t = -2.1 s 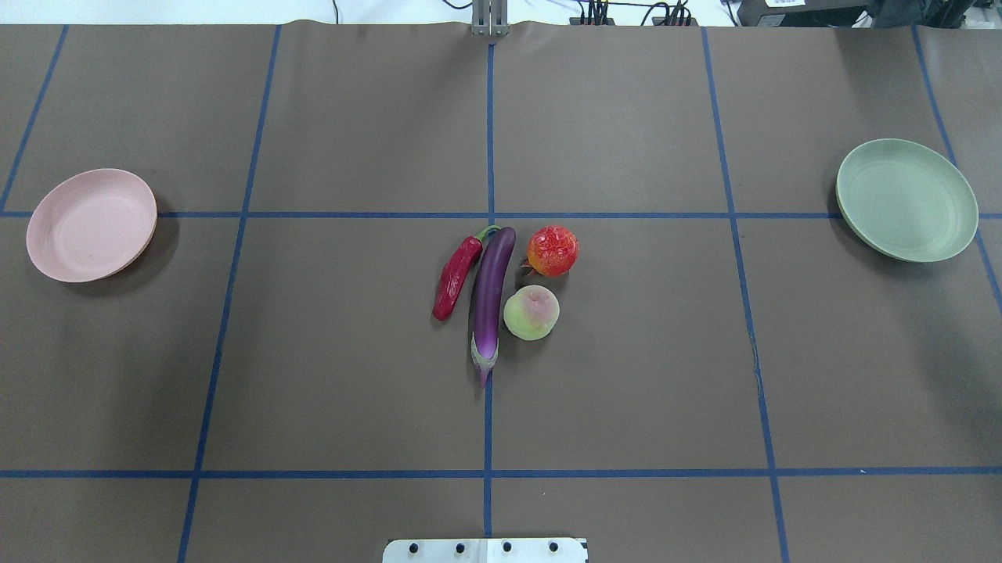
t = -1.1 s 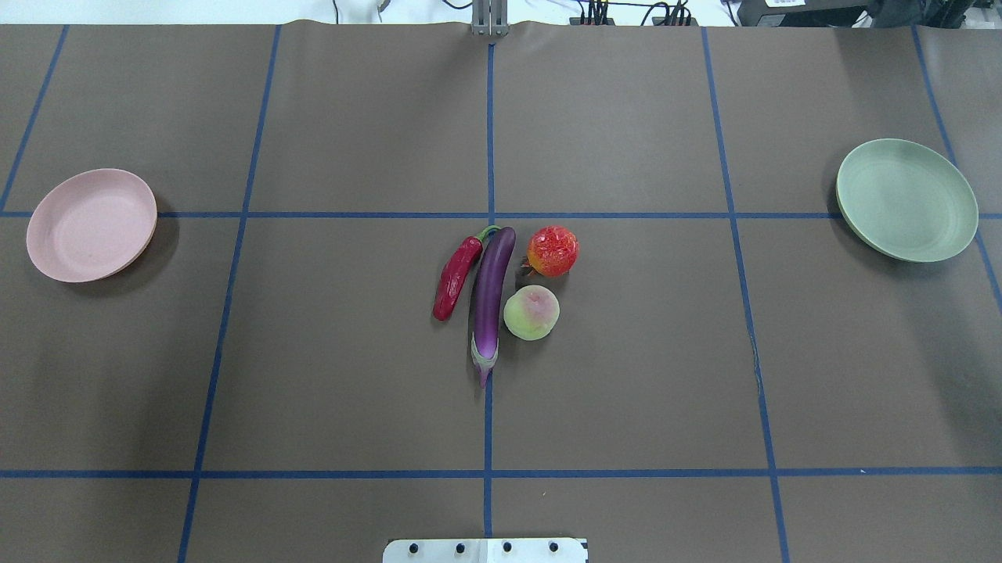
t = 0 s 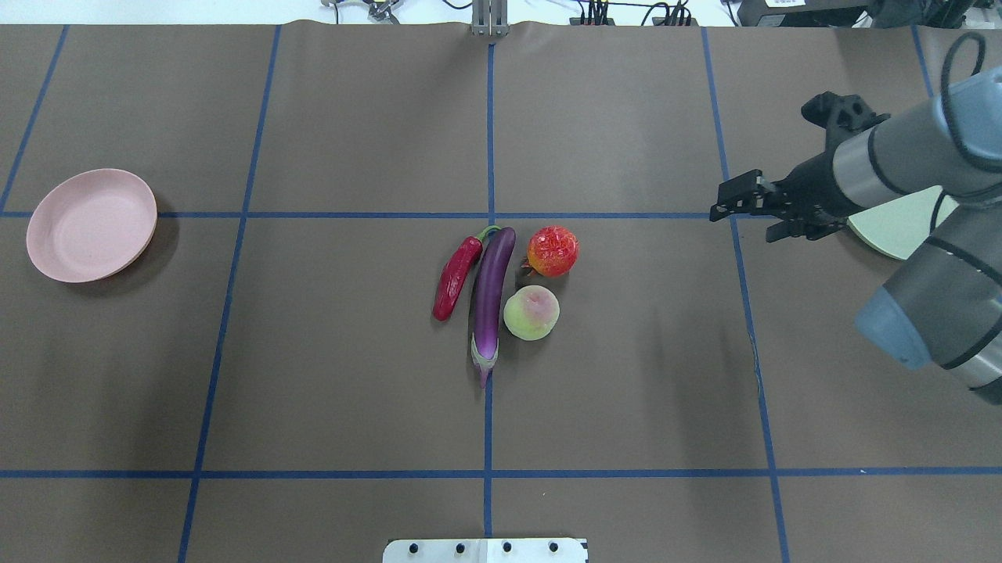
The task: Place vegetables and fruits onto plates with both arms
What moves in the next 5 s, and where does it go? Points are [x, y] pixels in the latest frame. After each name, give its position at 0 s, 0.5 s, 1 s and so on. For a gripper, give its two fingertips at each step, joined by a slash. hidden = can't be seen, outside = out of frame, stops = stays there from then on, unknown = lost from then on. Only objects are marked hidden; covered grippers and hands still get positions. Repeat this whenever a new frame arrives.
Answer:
red pomegranate: [551, 252] [551, 252] [551, 252] [551, 252] [551, 252] [566, 230] [644, 183] [804, 137] [924, 154] [954, 181] [955, 193]
robot's left gripper: outside outside outside outside outside outside/[29, 198] [147, 210]/[204, 208] [313, 246]/[370, 252] [388, 265]/[445, 274] [407, 270]/[460, 281] [419, 277]/[464, 287]
robot's right gripper: [708, 216]/[760, 235] [588, 231]/[639, 257] [549, 230]/[598, 260] [542, 234]/[590, 263] [538, 234]/[582, 260] [538, 232]/[575, 255] [617, 156]/[655, 180] [792, 116]/[832, 132] [911, 143]/[954, 148] [946, 166]/[997, 168] [950, 164]/outside

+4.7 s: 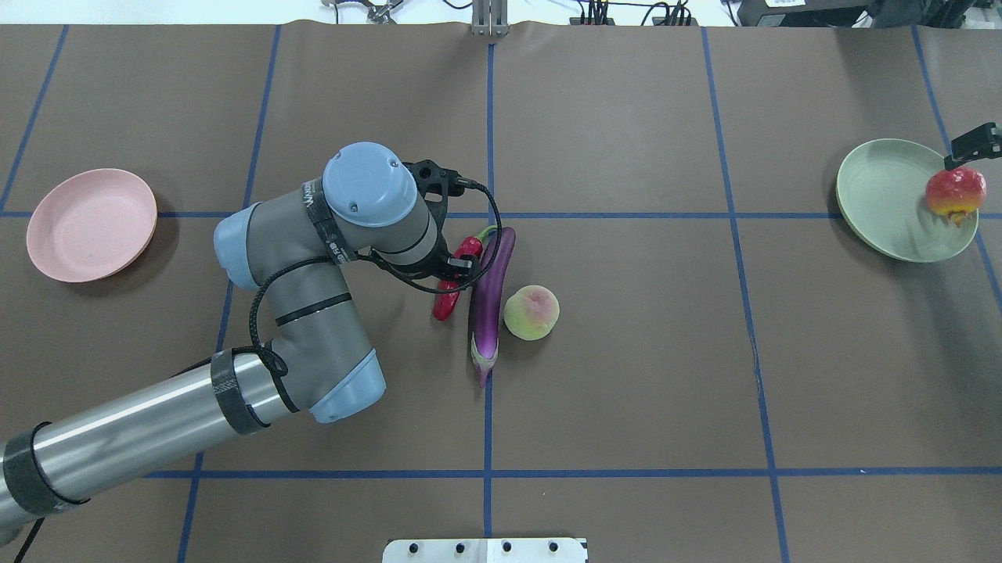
red chili pepper: [457, 275] [457, 275] [456, 272] [449, 260] [443, 248] [329, 233] [185, 210] [79, 191] [72, 208] stops
robot's left gripper: [414, 272]/[463, 282] [422, 280]/[464, 289] [430, 286]/[466, 294] [436, 286]/[465, 293] [434, 268]/[451, 272] [300, 247]/[318, 250] [131, 217]/[150, 222] [49, 204]/[67, 209] [35, 210]/[64, 218] [43, 199]/[98, 212] [85, 197]/[140, 201]
robot's right gripper: [948, 166]/outside [950, 163]/outside [951, 163]/outside [957, 162]/outside [975, 145]/outside [972, 140]/outside [947, 166]/[1000, 193] [830, 199]/[884, 231] [720, 224]/[771, 260] [643, 247]/[692, 285] [566, 282]/[613, 323]

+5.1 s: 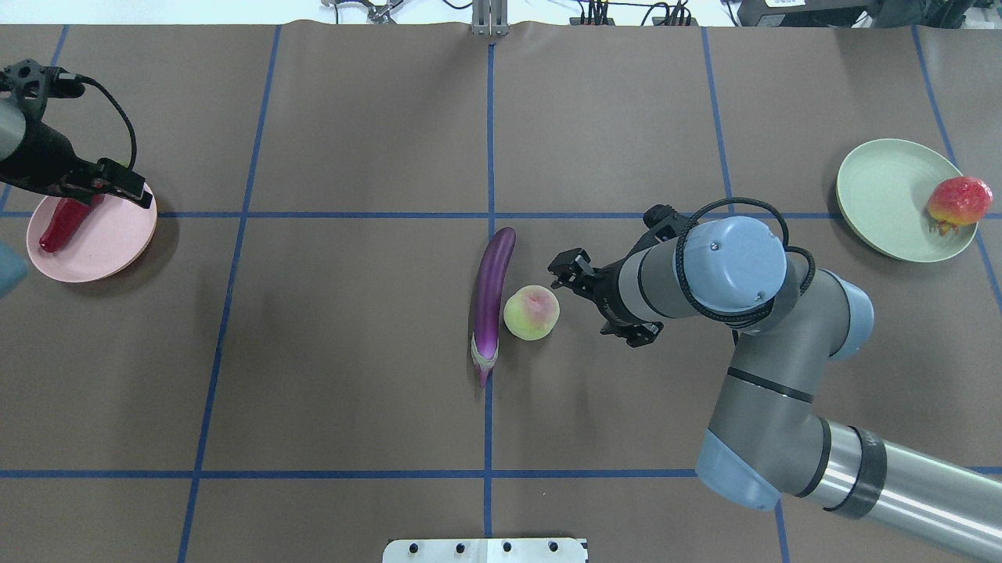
red pomegranate: [960, 202] [960, 202] [960, 202] [960, 202] [960, 202] [960, 202] [960, 202] [961, 203] [971, 204] [979, 205] [980, 205]
green-pink peach: [531, 313] [531, 313] [531, 313] [531, 313] [540, 305] [602, 241] [755, 199] [883, 190] [928, 204] [933, 213] [933, 213]
robot's left gripper: [95, 201]/[150, 204] [137, 220]/[192, 220] [163, 230]/[218, 227] [167, 232]/[221, 228] [201, 241]/[256, 237] [303, 259]/[358, 252] [423, 305]/[482, 300] [493, 303]/[554, 303] [481, 290]/[539, 297] [467, 292]/[520, 302] [475, 297]/[510, 303]
robot's right gripper: [559, 284]/[604, 326] [534, 291]/[575, 335] [526, 293]/[566, 337] [521, 294]/[560, 338] [522, 296]/[555, 334] [577, 229]/[604, 260] [741, 177]/[774, 200] [882, 174]/[919, 186] [930, 192]/[969, 201] [930, 193]/[986, 206] [945, 164]/[998, 182]

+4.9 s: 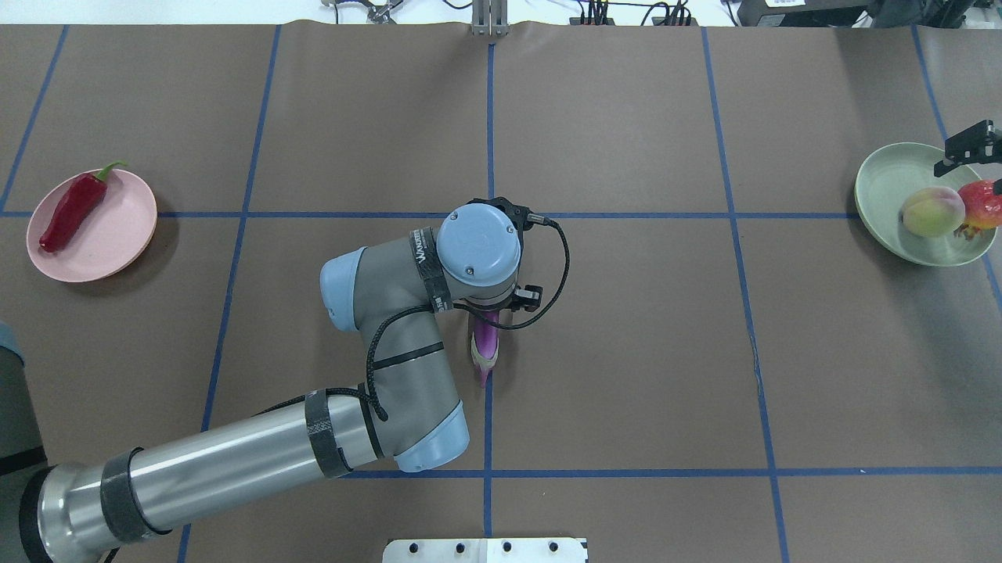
purple eggplant: [490, 300] [493, 282] [383, 224] [229, 219] [92, 222] [82, 232] [72, 242] stops
robot's left gripper: [472, 295]/[513, 303] [479, 281]/[502, 285] [381, 220]/[404, 223] [194, 190]/[215, 196] [84, 219]/[105, 225] [58, 226]/[97, 238] [40, 209]/[96, 227] [6, 173]/[63, 191] outside/[7, 148] outside outside
robot's right gripper: [939, 172]/[993, 188] [987, 156]/outside outside outside outside outside outside outside outside outside outside

